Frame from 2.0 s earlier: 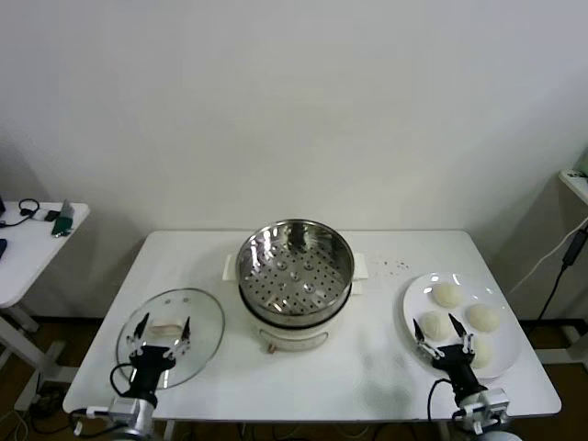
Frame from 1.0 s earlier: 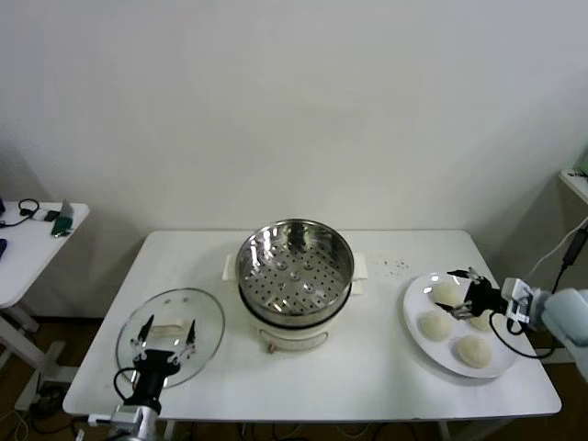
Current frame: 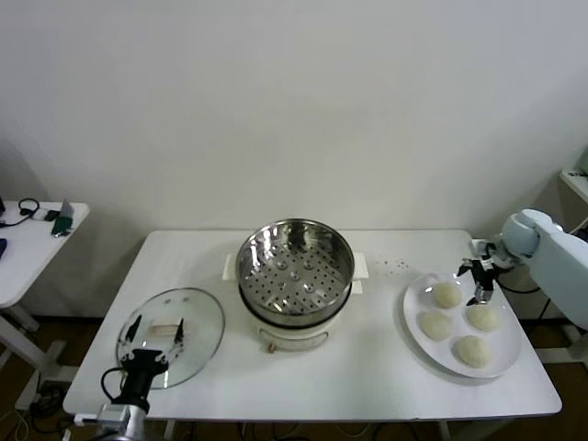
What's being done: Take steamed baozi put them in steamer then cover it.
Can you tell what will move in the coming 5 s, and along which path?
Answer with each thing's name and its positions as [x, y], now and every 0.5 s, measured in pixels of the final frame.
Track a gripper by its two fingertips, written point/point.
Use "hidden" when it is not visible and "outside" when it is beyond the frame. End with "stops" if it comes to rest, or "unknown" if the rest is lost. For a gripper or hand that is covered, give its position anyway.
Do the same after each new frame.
white baozi: [447, 294] [447, 294] [444, 294] [443, 289] [425, 243] [372, 239] [319, 235] [298, 247] [294, 253] stops
robot's right gripper: [455, 282]/[463, 312] [444, 287]/[452, 316] [441, 289]/[449, 314] [440, 280]/[449, 304] [405, 223]/[422, 246] [336, 209]/[362, 225] [291, 234]/[319, 241] [278, 251]/[306, 257] [276, 252]/[309, 258] [302, 222]/[333, 238] [395, 233]/[411, 265]

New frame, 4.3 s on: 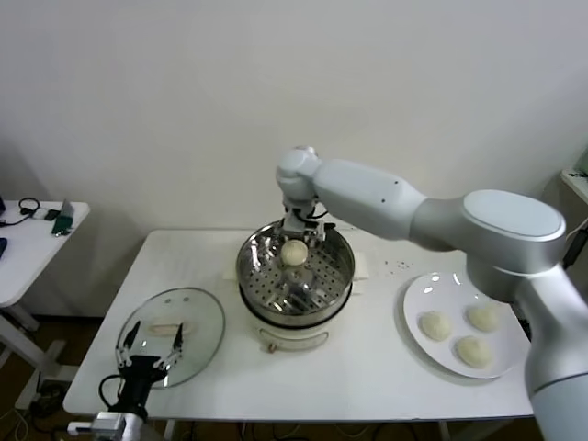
white baozi: [435, 325] [435, 325] [435, 325] [435, 325] [435, 325] [435, 324] [430, 296] [395, 231] [326, 219] [291, 248] [270, 277]
robot's left gripper: [140, 328]/[181, 330] [143, 325]/[184, 328] [144, 327]/[185, 330] [140, 332]/[181, 334] [139, 333]/[181, 335] [138, 332]/[179, 335] [139, 331]/[180, 333] [145, 326]/[186, 329] [152, 318]/[192, 322] stops
robot's right gripper: [284, 238]/[317, 247] [355, 215]/[378, 242] [425, 276]/[436, 309] [439, 309]/[446, 342] [436, 316]/[442, 348] [436, 320]/[440, 347] [429, 286]/[432, 311] [391, 214]/[392, 239] [315, 212]/[317, 238] [278, 252]/[280, 278] [270, 270]/[273, 297]

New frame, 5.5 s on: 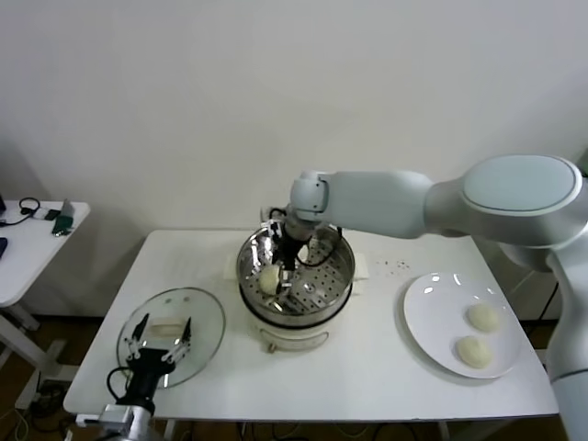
white baozi: [473, 351] [473, 351] [473, 351] [473, 351] [473, 351] [473, 351] [472, 349] [459, 314] [413, 269] [355, 261] [310, 277]
robot's left gripper: [149, 321]/[190, 324] [144, 322]/[185, 325] [138, 322]/[179, 325] [134, 329]/[177, 330] [134, 333]/[177, 334] [135, 334]/[177, 335] [135, 333]/[177, 334] [137, 332]/[179, 333] [146, 325]/[188, 328] [150, 324]/[191, 327] [142, 322]/[183, 324]
robot's right gripper: [273, 263]/[276, 294] [329, 241]/[337, 274] [413, 279]/[425, 315] [457, 325]/[471, 362] [471, 337]/[484, 373] [469, 340]/[482, 375] [469, 343]/[481, 373] [451, 306]/[470, 335] [392, 255]/[422, 273] [322, 249]/[354, 256] [289, 285]/[321, 286]

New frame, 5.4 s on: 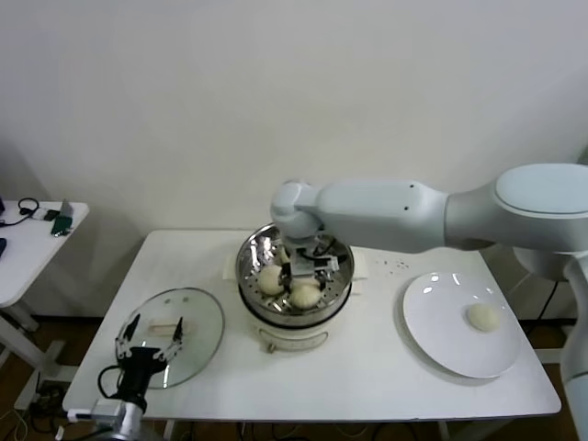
white baozi: [482, 317] [482, 317] [482, 317] [482, 317] [482, 317] [482, 317] [482, 317] [483, 316] [476, 303] [433, 249] [380, 224]
robot's left gripper: [140, 321]/[181, 323] [139, 321]/[180, 323] [141, 318]/[183, 321] [140, 318]/[182, 321] [145, 317]/[187, 320] [144, 320]/[187, 323] [144, 320]/[187, 323] [145, 318]/[187, 321] [146, 317]/[188, 321] [153, 313]/[195, 317] [161, 311]/[203, 316]
robot's right gripper: [285, 296]/[318, 296] [282, 289]/[319, 290] [317, 242]/[351, 257] [418, 252]/[436, 285] [477, 300]/[488, 334] [494, 305]/[503, 337] [482, 308]/[491, 339] [479, 311]/[488, 340] [481, 305]/[489, 331] [436, 242]/[440, 267] [374, 209]/[378, 234]

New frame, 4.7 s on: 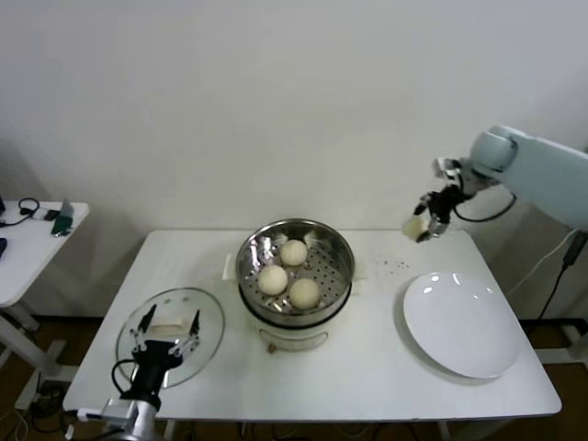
white baozi: [416, 228] [356, 222] [333, 239] [321, 259] [321, 265] stops
robot's left gripper: [156, 312]/[198, 316] [164, 311]/[206, 317] [160, 310]/[202, 315] [161, 309]/[202, 314] [161, 309]/[202, 314] [161, 308]/[202, 313] [161, 304]/[202, 309] [161, 302]/[203, 309] [151, 300]/[192, 312] [148, 294]/[172, 318] [153, 308]/[164, 334]
robot's right gripper: [411, 220]/[414, 245] [351, 213]/[356, 237] [321, 239]/[327, 263] [319, 254]/[325, 278] [319, 253]/[326, 280] [325, 233]/[332, 262] [345, 208]/[341, 242] [362, 216]/[342, 244] [406, 236]/[376, 253] [452, 284]/[418, 291] [475, 304]/[439, 308]

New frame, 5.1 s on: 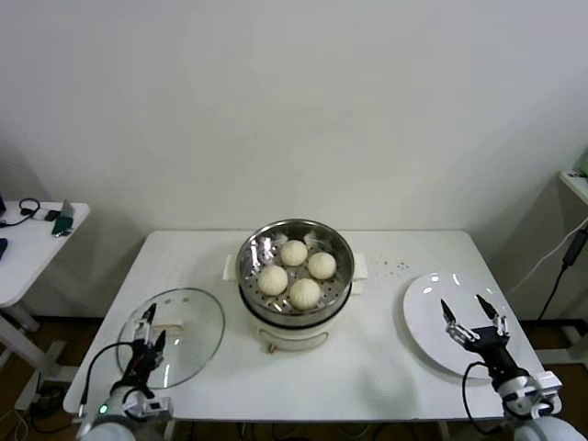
round glass lid: [170, 338] [170, 338] [170, 338] [170, 335] [165, 329] [169, 317] [193, 297] [217, 277] [253, 263] [294, 263] [300, 265]
robot's left gripper: [153, 309]/[164, 335] [159, 306]/[168, 331] [161, 298]/[170, 322] [163, 300]/[170, 316] [167, 303]/[169, 306] [153, 291]/[154, 293] [127, 259]/[128, 261] [170, 238]/[172, 240] [241, 232]/[242, 235] [290, 227]/[291, 230] [298, 233]/[298, 236]
robot's right gripper: [476, 305]/[440, 308] [488, 308]/[450, 311] [490, 313]/[451, 316] [487, 314]/[449, 318] [487, 315]/[448, 318] [490, 311]/[451, 314] [484, 303]/[447, 308] [463, 295]/[427, 301] [462, 296]/[426, 302] [471, 300]/[435, 306] [477, 304]/[441, 308]

